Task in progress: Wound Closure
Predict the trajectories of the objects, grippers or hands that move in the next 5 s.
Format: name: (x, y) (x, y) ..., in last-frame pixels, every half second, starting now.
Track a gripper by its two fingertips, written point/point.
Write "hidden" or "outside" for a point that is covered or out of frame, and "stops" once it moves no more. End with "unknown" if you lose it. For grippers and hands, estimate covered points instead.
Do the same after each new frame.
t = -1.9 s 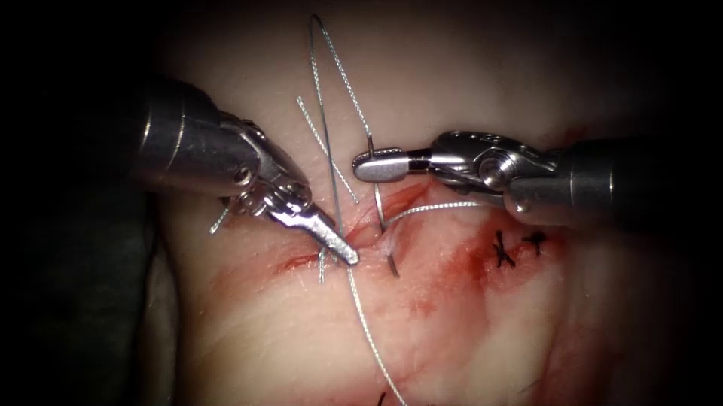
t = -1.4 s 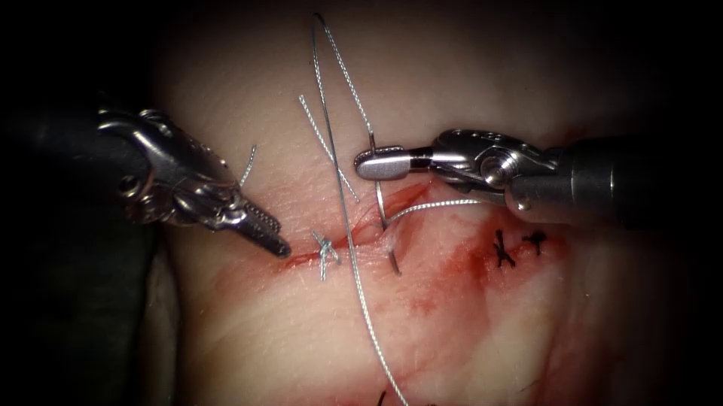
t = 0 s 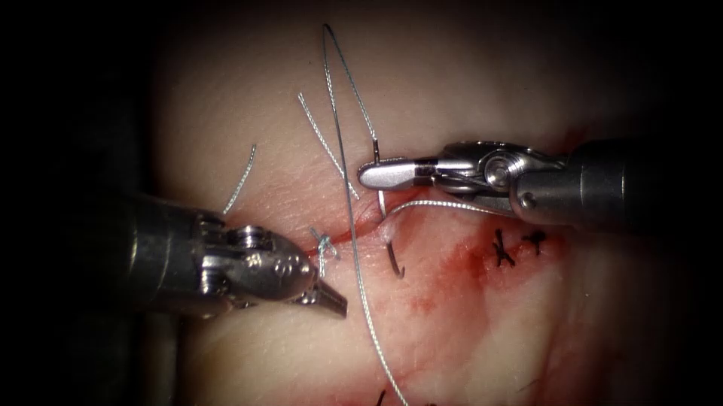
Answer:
curved suture needle: (385, 212) (385, 212) (385, 213) (386, 213) (388, 213) (391, 238) (383, 249) (347, 264) (222, 302) (92, 306) (126, 165)
pale blue suture thread: (360, 196) (366, 198) (372, 200) (375, 201) (378, 201) (361, 216) (376, 229) (386, 245) (331, 259) (278, 262) (337, 232)
left gripper: (346, 301)/(343, 315) (362, 271)/(361, 295) (378, 240)/(379, 276) (395, 236)/(395, 272) (412, 249)/(408, 277) (412, 273)/(408, 288) (408, 272)/(405, 278) (378, 279)/(374, 285) (231, 328)/(226, 334) (76, 353)/(70, 360) (132, 255)/(124, 264)
right gripper: (359, 170)/(360, 179) (360, 171)/(361, 180) (360, 172)/(362, 180) (361, 172)/(364, 180) (363, 172)/(365, 180) (366, 150)/(369, 179) (398, 102)/(403, 146) (423, 93)/(426, 138) (427, 134)/(427, 178) (425, 179)/(424, 216) (419, 181)/(418, 207)

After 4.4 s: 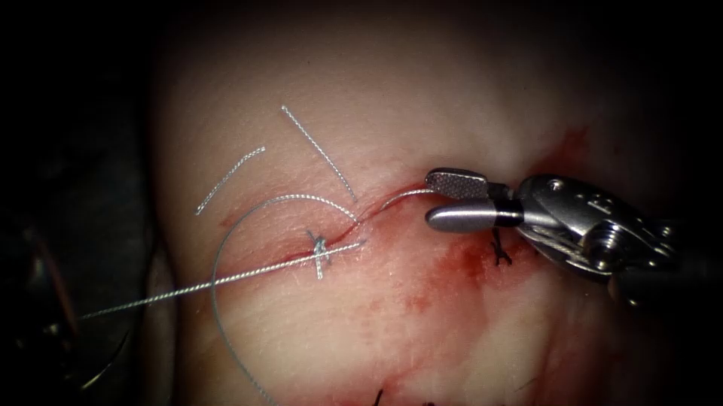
curved suture needle: (81, 336) (132, 184) (99, 88) hidden hidden hidden hidden hidden hidden hidden hidden
pale blue suture thread: (265, 265) (330, 248) (367, 166) (429, 189) (427, 189) (420, 183) (390, 220) (326, 238) (326, 246) (356, 245) (390, 238)
left gripper: (62, 378)/(56, 385) (132, 255)/(124, 264) outside outside outside outside outside outside outside outside outside
right gripper: (426, 178)/(426, 218) (419, 183)/(418, 209) (417, 175)/(416, 202) (434, 142)/(433, 153) (409, 162)/(407, 174) (329, 186)/(327, 195) (308, 280)/(308, 290) (329, 367)/(331, 376) (383, 401)/(387, 404) (463, 400)/(467, 404) (531, 385)/(533, 395)

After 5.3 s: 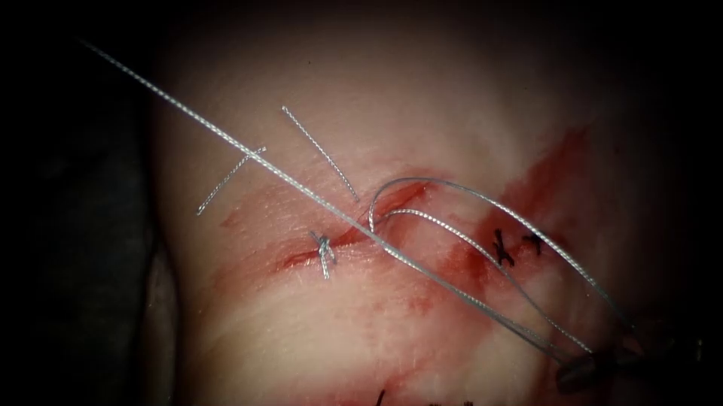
curved suture needle: hidden hidden hidden hidden hidden (190, 59) (246, 97) (259, 107) stops
pale blue suture thread: (407, 231) (463, 182) (486, 157) (469, 164) (469, 164) (473, 166) (484, 171) (486, 171) (486, 171) (481, 174) (480, 175)
right gripper: (558, 371)/(559, 382) (596, 213)/(597, 223) (619, 118)/(619, 127) outside (524, 187)/(520, 226) (447, 225)/(437, 259) (437, 229)/(415, 285) (424, 255)/(413, 280) (418, 266)/(413, 277) (480, 250)/(478, 258) outside

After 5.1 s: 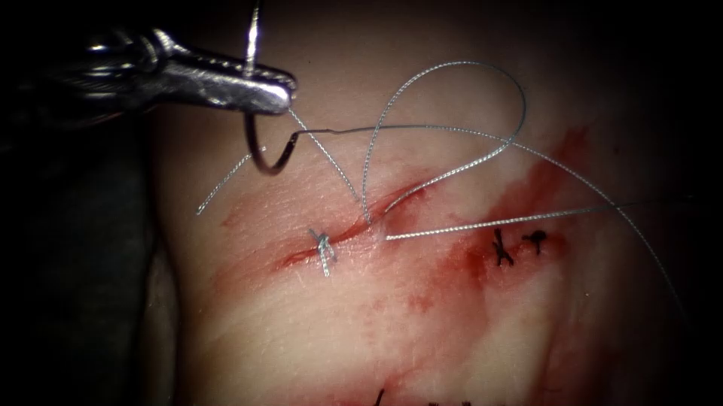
curved suture needle: (259, 107) (244, 95) (236, 89) (233, 86) (233, 86) (233, 86) (233, 86) (238, 85) stops
pale blue suture thread: (480, 175) (471, 178) (466, 189) (465, 197) (469, 197) (486, 187) (486, 192) (497, 239) stops
left gripper: (295, 86)/(288, 101) (279, 70)/(272, 85) (271, 61)/(264, 76) (268, 56)/(260, 72) (269, 56)/(261, 72) (269, 56)/(261, 72) (269, 55)/(262, 71) (275, 54)/(268, 70) stops
right gripper: outside outside outside outside outside outside outside outside outside (539, 211)/(526, 262) (405, 252)/(394, 278)

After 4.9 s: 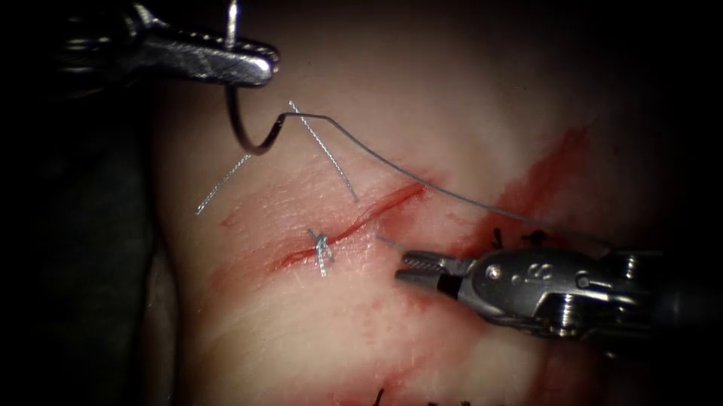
curved suture needle: (242, 86) (244, 88) (244, 88) (244, 88) (244, 88) (301, 181) (358, 275) (396, 327) (420, 352) (435, 367) (435, 367)
pale blue suture thread: (497, 239) (497, 239) (497, 239) (497, 237) (499, 237) (510, 249) (521, 260) (527, 260) (529, 251) stops
left gripper: (278, 56)/(271, 72) (280, 59)/(273, 74) (280, 59)/(273, 74) (280, 59)/(273, 74) (280, 59)/(273, 74) (327, 177)/(320, 195) (374, 295)/(368, 316) (412, 319)/(407, 375) (443, 280)/(441, 394) (505, 285)/(502, 395) (581, 329)/(573, 375)
right gripper: (402, 257)/(395, 275) (418, 230)/(390, 291) (458, 255)/(437, 297) (458, 265)/(453, 275) (468, 268)/(463, 279) (535, 247)/(523, 282) (601, 225)/(584, 286) (637, 222)/(622, 276) (653, 230)/(646, 257) (671, 224)/(669, 234) (683, 208)/(682, 217)

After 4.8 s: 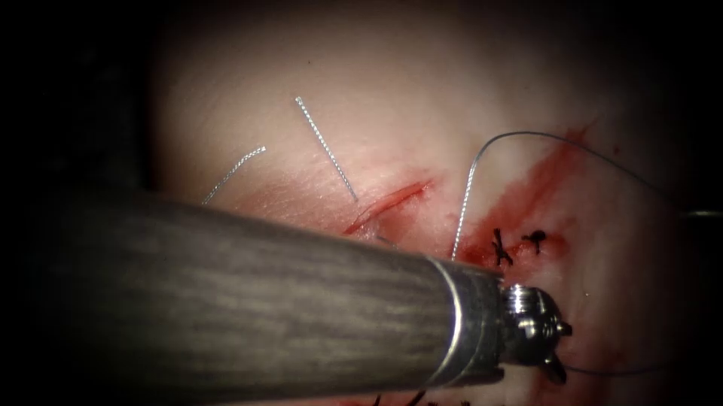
pale blue suture thread: (531, 246) (531, 246) (531, 246) (531, 246) (531, 246) (531, 246) (531, 246) (531, 246) (531, 246) (531, 246) (521, 233)
left gripper: (571, 329)/(561, 381) (596, 329)/(591, 365) (610, 334)/(604, 381) (602, 321)/(607, 350) (594, 331)/(593, 366) (589, 348)/(580, 392) (595, 346)/(589, 378) (585, 311)/(590, 331) (573, 346)/(568, 389) (585, 335)/(569, 394) (578, 304)/(567, 345)
right gripper: (683, 206)/(682, 215) (682, 211)/(681, 220) (678, 214)/(677, 223) (672, 217)/(671, 226) (667, 220)/(666, 229) (663, 224)/(662, 233) (662, 226)/(661, 235) stops

